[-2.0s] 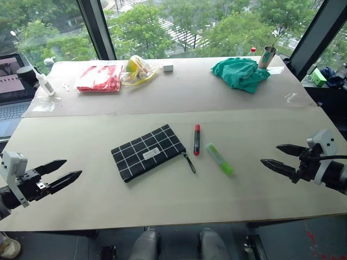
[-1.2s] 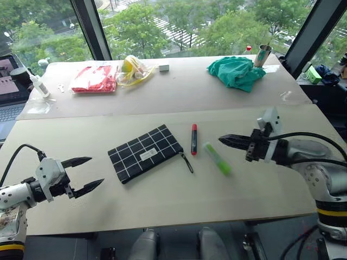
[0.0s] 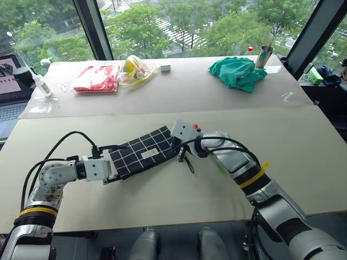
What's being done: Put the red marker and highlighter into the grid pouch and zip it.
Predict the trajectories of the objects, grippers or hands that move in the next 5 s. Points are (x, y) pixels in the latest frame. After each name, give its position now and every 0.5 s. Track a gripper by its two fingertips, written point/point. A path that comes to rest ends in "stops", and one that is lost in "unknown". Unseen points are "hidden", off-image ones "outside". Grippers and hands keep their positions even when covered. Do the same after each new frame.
black grid pouch: (146, 153) (148, 152) (152, 151) (156, 145) (157, 145) (159, 145) (159, 144) (156, 144) (153, 139) stops
left gripper: (128, 147)/(131, 174) (134, 164)/(134, 169) (136, 166)/(136, 170) (138, 154)/(138, 157) (138, 157)/(139, 160) (140, 157)/(141, 160) stops
right gripper: (171, 144)/(172, 150) (174, 145)/(175, 150) (182, 121)/(172, 128) (211, 132)/(196, 141) (198, 141)/(183, 151) (191, 142)/(183, 148) (183, 144)/(180, 147) (173, 149)/(170, 153) (170, 153)/(168, 156) (176, 143)/(172, 147) (172, 145)/(168, 149)

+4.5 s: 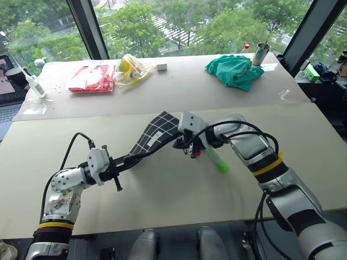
black grid pouch: (156, 137) (155, 139) (155, 140) (153, 144) (158, 145) (159, 145) (159, 145) (158, 144) (151, 140) (156, 143) (156, 141)
right gripper: (176, 143)/(172, 147) (172, 145)/(168, 149) (168, 147)/(165, 150) (161, 150)/(157, 154) (184, 142)/(176, 151) (182, 148)/(173, 157) (177, 148)/(172, 153) (168, 148)/(165, 151) (158, 150)/(155, 153) (164, 149)/(161, 152) (152, 159)/(149, 163)

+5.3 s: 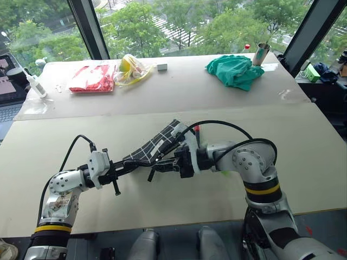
red marker: (197, 139) (197, 139) (197, 139) (196, 139) (187, 138) (178, 136) (179, 136) (183, 137) hidden hidden (185, 138)
green highlighter: (216, 158) (216, 158) (216, 158) (217, 155) (220, 141) (224, 127) (207, 133) (189, 142) hidden (173, 142) (168, 136)
left gripper: (140, 161)/(140, 164) (140, 160)/(141, 163) (137, 156)/(138, 159) (135, 155)/(136, 158) (135, 155)/(136, 158) (135, 156)/(136, 159) (136, 156)/(137, 159) (138, 158)/(139, 161) (140, 160)/(141, 163) (141, 161)/(142, 164) (143, 160)/(144, 163)
right gripper: (155, 164)/(152, 167) (153, 163)/(148, 171) (201, 149)/(191, 160) (227, 143)/(214, 155) (229, 134)/(219, 144) (231, 126)/(224, 134) (213, 130)/(209, 140) (190, 137)/(189, 147) (174, 140)/(174, 147) (169, 138)/(169, 150) (170, 124)/(169, 149)

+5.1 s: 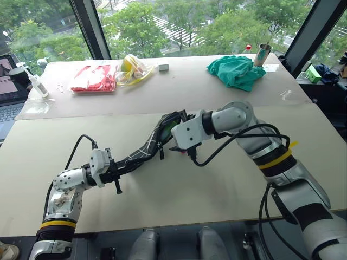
black grid pouch: (155, 139) (159, 148) (150, 147) (144, 147) (143, 147) (149, 148) (155, 149) (159, 151) stops
red marker: (185, 138) (185, 138) (183, 137) (182, 137) (185, 136) (193, 133) (201, 130) (198, 137) (192, 141) (187, 145) hidden
left gripper: (143, 159)/(144, 162) (142, 161)/(143, 164) (130, 158)/(131, 161) (123, 159)/(124, 163) (123, 160)/(124, 164) (127, 160)/(128, 163) (132, 160)/(133, 163) (135, 160)/(136, 163) (139, 160)/(140, 163) (142, 161)/(143, 164) (143, 161)/(144, 164)
right gripper: (171, 120)/(169, 149) (203, 107)/(194, 129) (194, 114)/(184, 136) (188, 119)/(178, 136) (187, 123)/(178, 136) (193, 124)/(188, 135) (200, 126)/(198, 133) (197, 134)/(196, 141) (191, 138)/(191, 145) (181, 140)/(182, 150) (175, 136)/(173, 154)

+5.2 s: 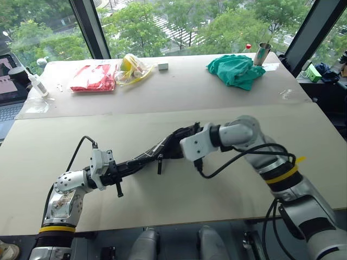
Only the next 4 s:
black grid pouch: (162, 150) (163, 150) (163, 150) (162, 150) (165, 152) (168, 153) (171, 154) (176, 159) (178, 164)
left gripper: (144, 161)/(145, 164) (142, 161)/(143, 164) (142, 160)/(143, 163) (142, 159)/(143, 162) (142, 160)/(143, 163) (143, 159)/(144, 163) (145, 161)/(146, 166) (151, 160)/(149, 171) (151, 153)/(146, 178)
right gripper: (173, 135)/(170, 155) (196, 155)/(192, 169) (181, 161)/(177, 170) (163, 158)/(160, 163) (177, 155)/(175, 158) (205, 150)/(201, 161) (230, 145)/(225, 165) (240, 148)/(235, 172) (234, 152)/(228, 177)

